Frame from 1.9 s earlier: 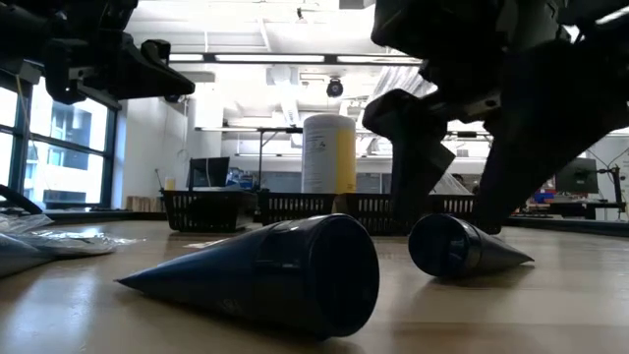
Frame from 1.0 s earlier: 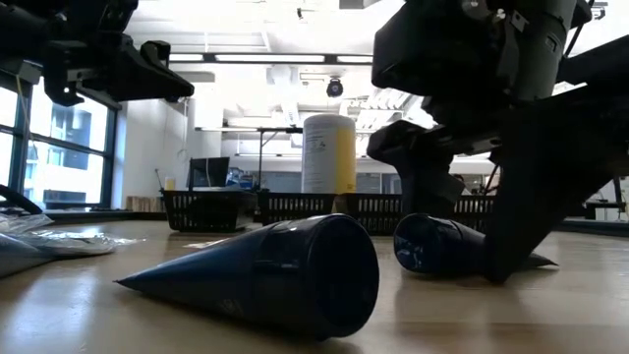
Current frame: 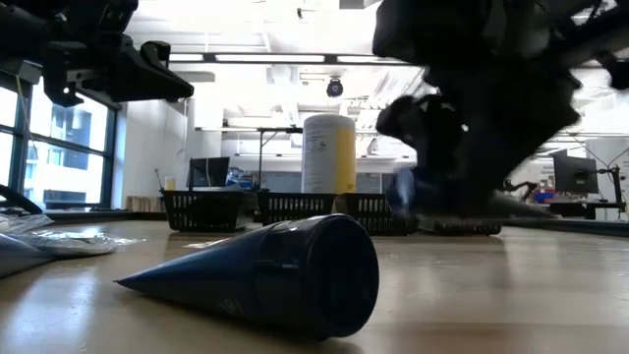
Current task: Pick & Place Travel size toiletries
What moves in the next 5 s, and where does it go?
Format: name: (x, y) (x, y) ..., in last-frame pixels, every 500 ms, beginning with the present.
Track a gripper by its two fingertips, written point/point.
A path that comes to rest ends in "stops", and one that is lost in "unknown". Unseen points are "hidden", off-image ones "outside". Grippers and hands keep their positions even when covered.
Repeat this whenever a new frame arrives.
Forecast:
dark blue squeeze tube: (458, 197) (402, 121) (362, 89) (354, 94) (356, 113) (361, 140) (366, 166) (370, 185) hidden hidden hidden
robot's left gripper: (190, 92)/(189, 92) (190, 92)/(189, 92) (189, 92)/(189, 93) (196, 94)/(195, 95) (205, 99)/(205, 99) (209, 111)/(209, 111) stops
robot's right gripper: (443, 217)/(418, 218) (372, 123)/(364, 132) (341, 82)/(344, 88) (340, 98)/(346, 101) (340, 106)/(348, 110) (333, 149)/(341, 153) (355, 175)/(365, 178) (360, 194)/(370, 195) (359, 195)/(373, 196) (356, 170)/(370, 173) (354, 148)/(365, 151)

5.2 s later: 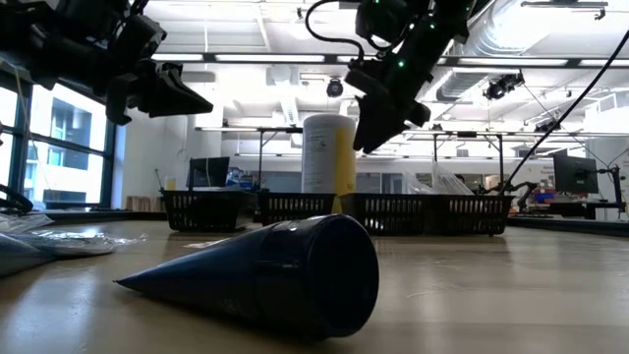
robot's left gripper: (210, 109)/(210, 109) (210, 110)/(210, 110) (210, 110)/(210, 110) (209, 111)/(209, 111) (209, 111)/(209, 111) (208, 113)/(208, 113) (208, 114)/(208, 114) (208, 114)/(208, 114) (208, 114)/(208, 114) (205, 121)/(205, 121) (202, 127)/(202, 127)
robot's right gripper: (357, 149)/(365, 152) (360, 150)/(361, 150) (362, 129)/(362, 130) (389, 82)/(389, 82) (384, 46)/(384, 46) (367, 78)/(367, 78) (340, 108)/(340, 108) (343, 146)/(343, 146) (346, 151)/(340, 151) (327, 217)/(306, 192) (323, 270)/(305, 238)

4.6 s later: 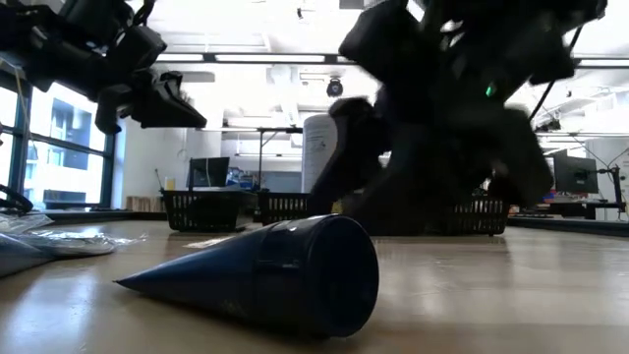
black oval compact in clear bag: (273, 243) (273, 243) (273, 243) (273, 243) (273, 243) (273, 243) (275, 243) (281, 205) (310, 173) (331, 157) (329, 159)
robot's right gripper: (328, 234)/(305, 208) (322, 269)/(306, 237) (317, 265)/(303, 232) (348, 262)/(332, 229) (366, 247)/(347, 215) (353, 245)/(337, 222) (344, 232)/(343, 231) (335, 179)/(334, 179) (338, 91)/(338, 91) (336, 98)/(336, 98) (335, 100)/(335, 100)

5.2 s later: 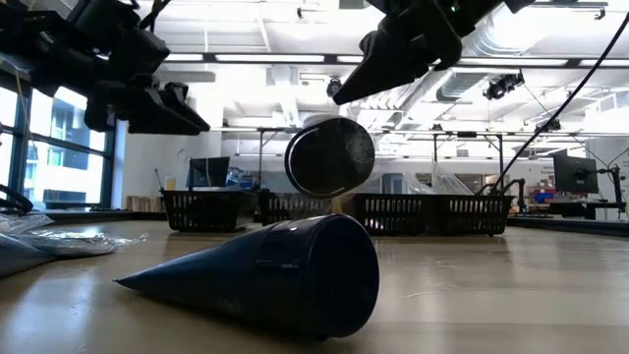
black oval compact in clear bag: (328, 159) (309, 136) (310, 136) (312, 136) (312, 136) (314, 134) (315, 133) (317, 131) (317, 130) (318, 121) (310, 113)
robot's left gripper: (207, 127)/(197, 131) (227, 111)/(210, 111) (238, 94)/(225, 91) (267, 92)/(256, 89) (305, 122)/(297, 121) (314, 143)/(307, 142) (312, 142)/(310, 142) (311, 142)/(310, 142) (312, 141)/(310, 141) (311, 140)/(309, 140) (313, 108)/(311, 108)
robot's right gripper: (334, 100)/(334, 100) (318, 77)/(318, 77) (318, 77)/(318, 77) (318, 77)/(318, 77) (318, 77)/(318, 77) (318, 77)/(318, 77) (318, 77)/(318, 77) (317, 75)/(317, 76) (313, 68)/(313, 68) (315, 48)/(316, 53) (359, 26)/(359, 30)

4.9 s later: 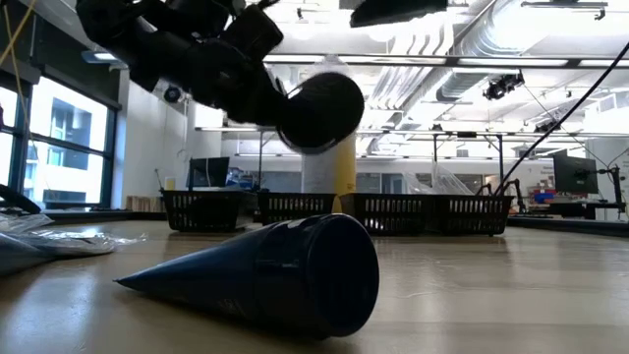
black oval compact in clear bag: (319, 113) (273, 114) (240, 133) (221, 160) (223, 170) (222, 203) stops
robot's left gripper: (314, 123)/(313, 122) (265, 114)/(265, 115) (234, 144)/(234, 145) (212, 168)/(212, 170) (220, 165)/(221, 167) (225, 154)/(227, 160) (250, 138)/(250, 138) (255, 134)/(255, 134) (272, 106)/(271, 106) (248, 87)/(247, 87) (169, 110)/(169, 110)
robot's right gripper: (349, 18)/(348, 23) (378, 58)/(378, 62) (377, 56)/(376, 60) (376, 56)/(376, 60) (373, 52)/(373, 57) stops

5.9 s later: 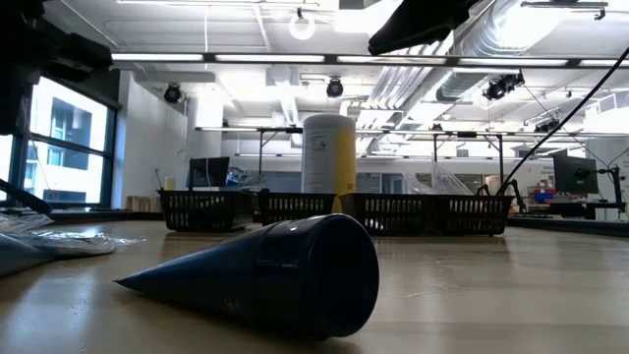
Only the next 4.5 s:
white toiletry in clear bag: (12, 224) (12, 224) (12, 224) (12, 224) (12, 224) (9, 225) (3, 226) (2, 224) (40, 185) (113, 119)
robot's left gripper: (7, 129)/(7, 129) (29, 130)/outside (24, 140)/outside (31, 137)/outside outside outside outside outside outside (166, 93)/(153, 92)

